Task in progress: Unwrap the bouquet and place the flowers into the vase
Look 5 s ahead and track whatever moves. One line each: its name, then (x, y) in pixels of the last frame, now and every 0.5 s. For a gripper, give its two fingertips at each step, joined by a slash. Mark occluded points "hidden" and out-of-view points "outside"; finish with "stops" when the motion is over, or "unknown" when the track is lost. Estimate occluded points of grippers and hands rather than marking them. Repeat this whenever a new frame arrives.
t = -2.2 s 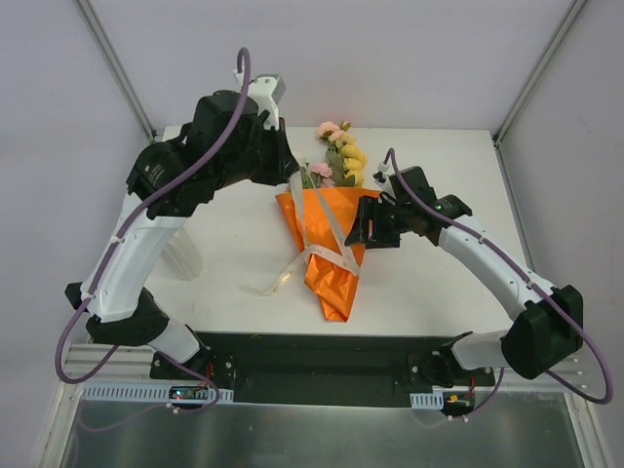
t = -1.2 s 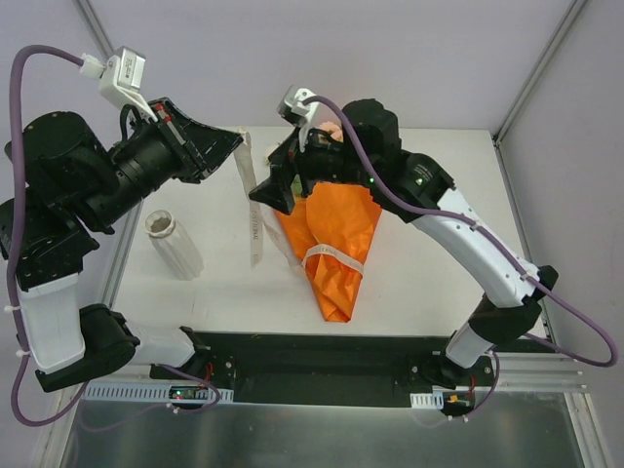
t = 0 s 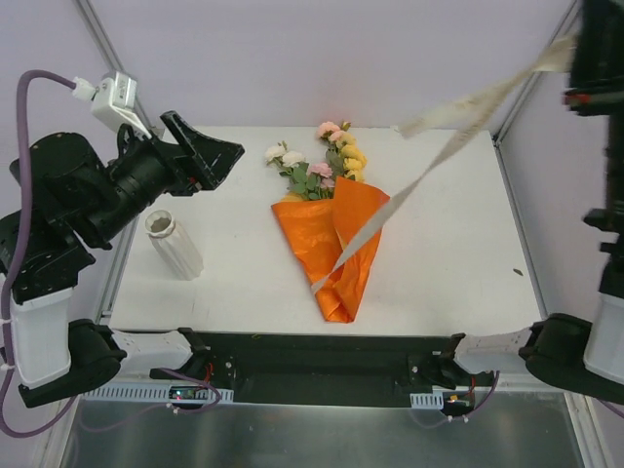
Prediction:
cream ribbon: (450, 148) (476, 247) (471, 264) (466, 280) (466, 281) (466, 281) (466, 281) (466, 281) (468, 280) (474, 279) (478, 277)
orange wrapping paper: (331, 242) (339, 245) (351, 249) (362, 252) stops
robot's left gripper: (212, 149)/(243, 146) (279, 169)/(311, 173) (298, 198)/(326, 205) (301, 199)/(328, 207) (309, 221)/(331, 227) (302, 236)/(321, 239) (254, 233)/(274, 233) (233, 242)/(253, 239) (233, 244)/(253, 240) (240, 240)/(260, 237) (255, 235)/(278, 233)
robot's right gripper: outside outside (528, 216)/(528, 216) (460, 212)/(494, 225) (383, 256)/(410, 264) (358, 251)/(385, 254) (339, 339)/(359, 317) (308, 341)/(317, 328) (316, 329)/(316, 329) (399, 275)/(399, 275) (501, 263)/(501, 263)

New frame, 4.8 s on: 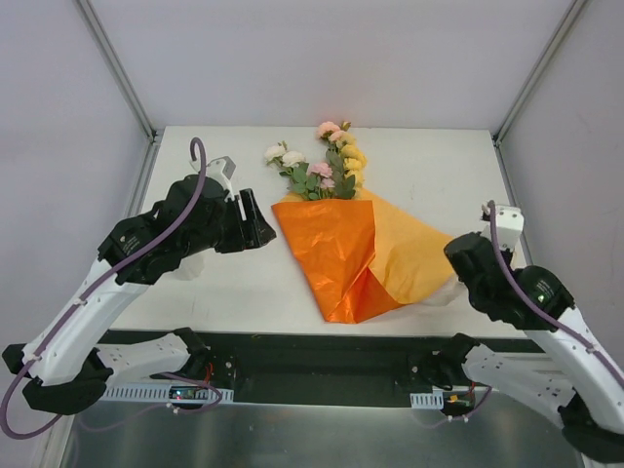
orange wrapping paper: (363, 253) (363, 253) (363, 253) (363, 253) (361, 253) (353, 256) (340, 259) (328, 261) (327, 266) (327, 275) (328, 285)
robot's left gripper: (251, 236)/(273, 233) (260, 235)/(283, 233) (266, 219)/(292, 220) (262, 221)/(289, 223) (261, 221)/(289, 223) (253, 217)/(282, 219) (235, 221)/(264, 220) (253, 231)/(283, 231) (273, 232)/(302, 232) (286, 227)/(314, 226) (262, 225)/(289, 223)
robot's right gripper: (477, 259)/(477, 259) (515, 241)/(525, 246) (383, 217)/(414, 221) (347, 240)/(373, 243) (347, 250)/(375, 250) (272, 265)/(296, 256) (319, 233)/(344, 231) (352, 253)/(376, 260) (351, 314)/(372, 312) (350, 279)/(375, 277) (310, 220)/(322, 217)

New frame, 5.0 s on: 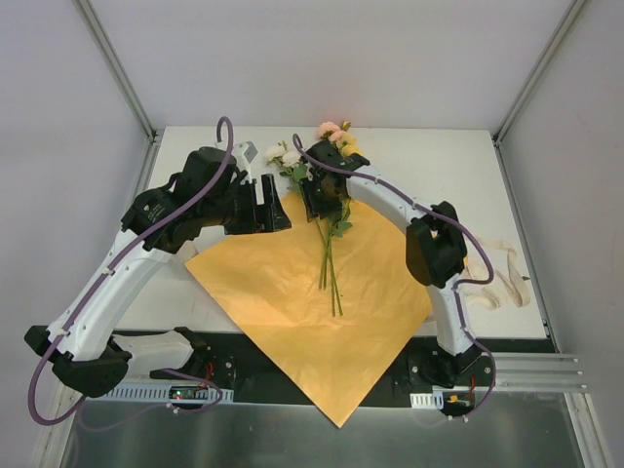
white rose stem: (307, 203) (307, 203) (302, 203) (302, 120) (287, 144) (261, 154) (130, 143) (45, 135) (56, 109) (64, 100) (77, 138)
robot's left gripper: (261, 225)/(289, 224) (256, 230)/(284, 232) (250, 224)/(278, 225) (265, 207)/(290, 199) (275, 178)/(296, 167) (287, 169)/(288, 168) (163, 123)/(165, 123) (36, 121)/(37, 121) (69, 119)/(71, 119) (72, 119)/(74, 118) (92, 162)/(107, 157)
robot's right gripper: (310, 219)/(321, 217) (314, 219)/(321, 215) (313, 216)/(313, 216) (305, 167)/(305, 167) (297, 191)/(297, 191) (290, 200)/(294, 197) (322, 199)/(343, 194) (325, 209)/(346, 204) (324, 210)/(346, 205) (323, 211)/(345, 207) (333, 219)/(349, 217)

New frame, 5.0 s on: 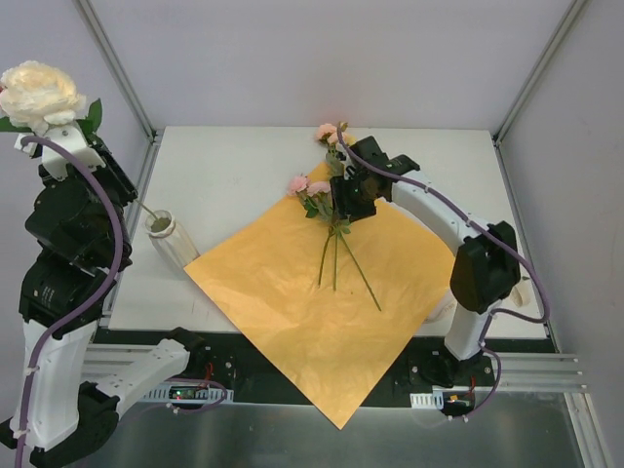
white rose stem: (78, 141) (77, 153) (75, 164) (74, 175) stops
peach rose stem: (334, 188) (336, 176) (338, 164) (340, 151) (348, 184) (355, 203) (355, 203) (355, 203) (355, 196) (355, 146) (356, 96)
pink rose stem: (332, 227) (336, 217) (340, 207) (343, 197) (340, 225) (338, 242) (340, 239) (339, 241) (339, 239) (340, 219) (341, 198)
robot's left gripper: (88, 165)/(109, 158) (95, 180)/(137, 167) (154, 167)/(193, 163) (222, 159)/(255, 158) (229, 172)/(261, 171) (233, 173)/(265, 172) (235, 177)/(266, 175) (232, 188)/(263, 185) (237, 193)/(267, 191) (239, 190)/(269, 188) (259, 184)/(284, 177)
robot's right gripper: (334, 222)/(350, 220) (329, 250)/(341, 249) (337, 252)/(337, 252) (345, 225)/(345, 226) (353, 249)/(373, 246) (350, 265)/(360, 260) (355, 260)/(355, 260) (352, 203)/(365, 205) (349, 212)/(353, 214) (357, 171)/(357, 171) (350, 131)/(350, 131)

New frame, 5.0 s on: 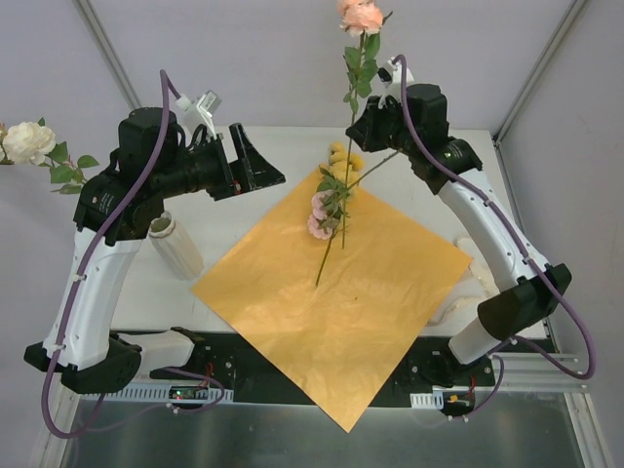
peach rose stem: (356, 93) (345, 78) (309, 126) (254, 126) (121, 120) (63, 129) (63, 149) (69, 156) (73, 179) (74, 187) (74, 187)
pink rose stem: (341, 197) (343, 179) (351, 299) (350, 304) (351, 304) (351, 304) (351, 304) (351, 304) (351, 304) (346, 283) (335, 226)
robot's left gripper: (259, 184)/(284, 176) (259, 179)/(283, 170) (301, 157)/(322, 146) (306, 132)/(307, 132) (184, 99)/(185, 99) (33, 133)/(35, 132) (55, 160)/(57, 159) (90, 161)/(98, 159) (82, 187)/(129, 172) (135, 168)/(177, 162) (269, 197)/(290, 195)
robot's right gripper: (349, 129)/(350, 129) (341, 115)/(341, 115) (314, 170)/(314, 170) (311, 176)/(321, 167) (358, 177)/(383, 169) (363, 226)/(389, 221) (355, 234)/(379, 229) (351, 272)/(367, 269) (349, 303)/(366, 299) (348, 299)/(348, 299) (340, 244)/(340, 244)

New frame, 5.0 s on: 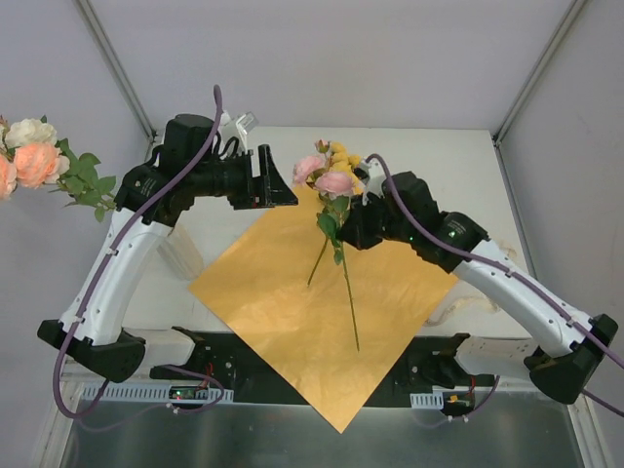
pink rose stem: (334, 222) (320, 190) (300, 190) (241, 175) (127, 148) (89, 139) (113, 150) (140, 165) (156, 176) (151, 177) (149, 177)
yellow flower stem: (333, 200) (333, 200) (333, 200) (333, 200) (333, 200) (333, 200) (333, 200) (333, 200) (333, 198) (332, 191) (326, 146)
robot's left gripper: (277, 202)/(298, 199) (304, 199)/(321, 196) (308, 190)/(315, 188) (250, 150)/(251, 150) (52, 112)/(54, 112) (89, 123)/(91, 123) (86, 159)/(131, 144) (81, 164)/(131, 147) (193, 161)/(235, 163) (199, 164)/(239, 168) (240, 180)/(275, 179)
robot's right gripper: (338, 234)/(338, 234) (317, 205)/(317, 205) (304, 215)/(304, 215) (313, 208)/(326, 200) (321, 209)/(336, 205) (317, 212)/(332, 209) (312, 221)/(331, 223) (320, 248)/(338, 253) (309, 264)/(318, 268) (313, 267)/(313, 267) (314, 229)/(314, 229)

